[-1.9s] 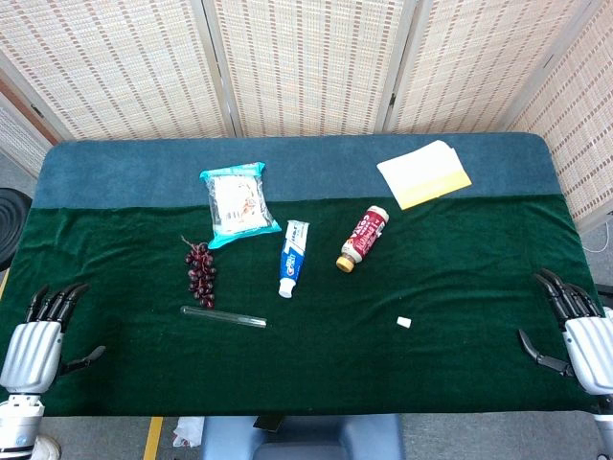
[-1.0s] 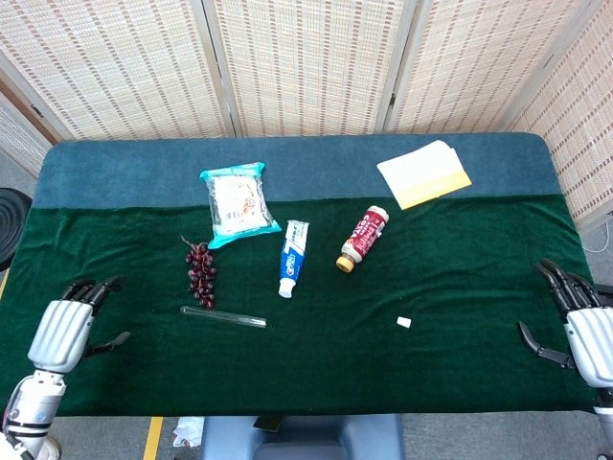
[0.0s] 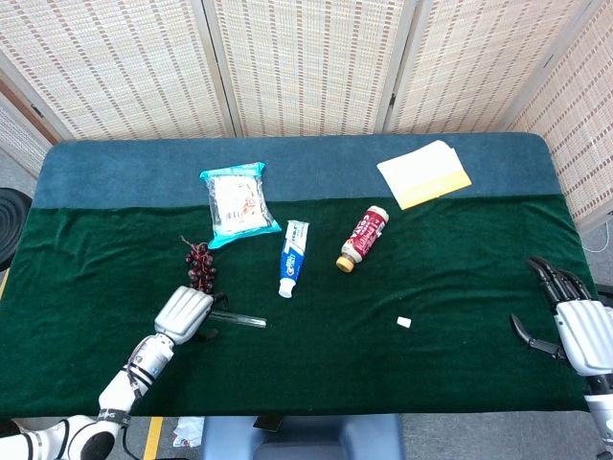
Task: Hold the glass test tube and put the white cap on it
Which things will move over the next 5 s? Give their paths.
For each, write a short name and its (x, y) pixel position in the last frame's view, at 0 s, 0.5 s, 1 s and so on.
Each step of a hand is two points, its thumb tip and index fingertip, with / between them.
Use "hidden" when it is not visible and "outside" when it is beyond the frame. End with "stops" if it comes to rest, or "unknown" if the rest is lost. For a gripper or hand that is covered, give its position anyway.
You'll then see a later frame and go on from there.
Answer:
glass test tube: (223, 316) (223, 316) (224, 323) (224, 321) (223, 321) (225, 318) (226, 317) (220, 323) (218, 325) stops
left robot hand: (216, 332)/(227, 302) (216, 325)/(223, 307) (218, 330)/(224, 314) (219, 327)/(224, 314) (219, 326)/(224, 314) (220, 324)/(224, 312) (223, 322)/(225, 311) (216, 328)/(219, 317) (214, 330)/(217, 319) stops
right robot hand: (511, 315)/(528, 261) (512, 313)/(528, 260) (513, 313)/(529, 261) (517, 313)/(532, 262) (518, 313)/(533, 263) (517, 314)/(532, 263) (496, 318)/(508, 271) (450, 321)/(457, 291) (433, 323)/(443, 287) (421, 324)/(429, 281) (413, 323)/(418, 273)

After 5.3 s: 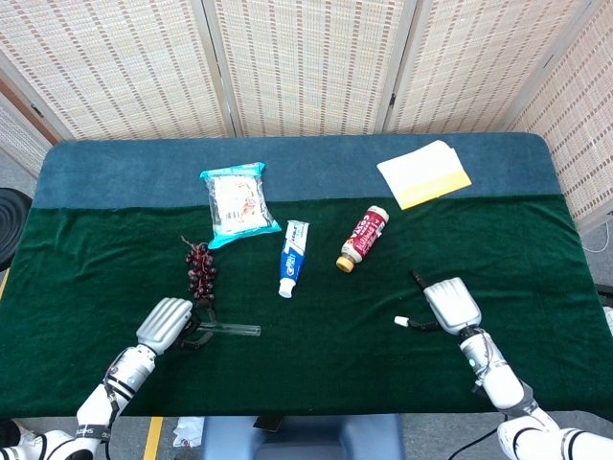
white cap: (401, 321) (398, 319) (396, 318) (396, 318) (396, 317) (396, 317) (396, 317) (396, 317) (396, 317) (394, 317) (384, 317)
right robot hand: (408, 322)/(413, 272) (399, 317)/(401, 266) (396, 314)/(398, 263) (404, 323)/(410, 279) (406, 331)/(411, 294) (403, 330)/(401, 297) (402, 327)/(393, 298) (399, 325)/(391, 301) (396, 324)/(391, 305) (395, 323)/(391, 308) (385, 323)/(381, 308)

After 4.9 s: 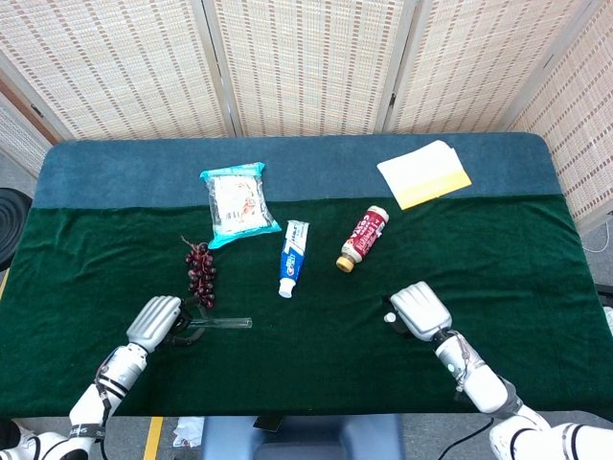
glass test tube: (205, 323) (225, 323) (242, 327) (249, 330) (250, 331) (249, 331) (247, 328) (244, 326) (243, 326) (236, 324) (231, 321)
white cap: (390, 317) (350, 317) (319, 320) (306, 324) (300, 325) (296, 325) (294, 327) (293, 328) (290, 327) (282, 327) (275, 327)
left robot hand: (203, 329)/(205, 317) (224, 329)/(226, 317) (242, 333)/(245, 322) (250, 336)/(253, 325) (252, 336)/(255, 325) (253, 336)/(257, 325) (251, 333)/(254, 322) (246, 332)/(249, 320) (246, 332)/(249, 320) (239, 330)/(241, 319) (232, 326)/(234, 315)
right robot hand: (391, 323)/(387, 308) (353, 323)/(348, 308) (324, 326)/(318, 310) (311, 329)/(304, 313) (305, 331)/(299, 314) (302, 331)/(295, 313) (300, 333)/(293, 316) (299, 333)/(291, 317) (296, 333)/(289, 316) (301, 327)/(281, 290) (351, 297)/(329, 256)

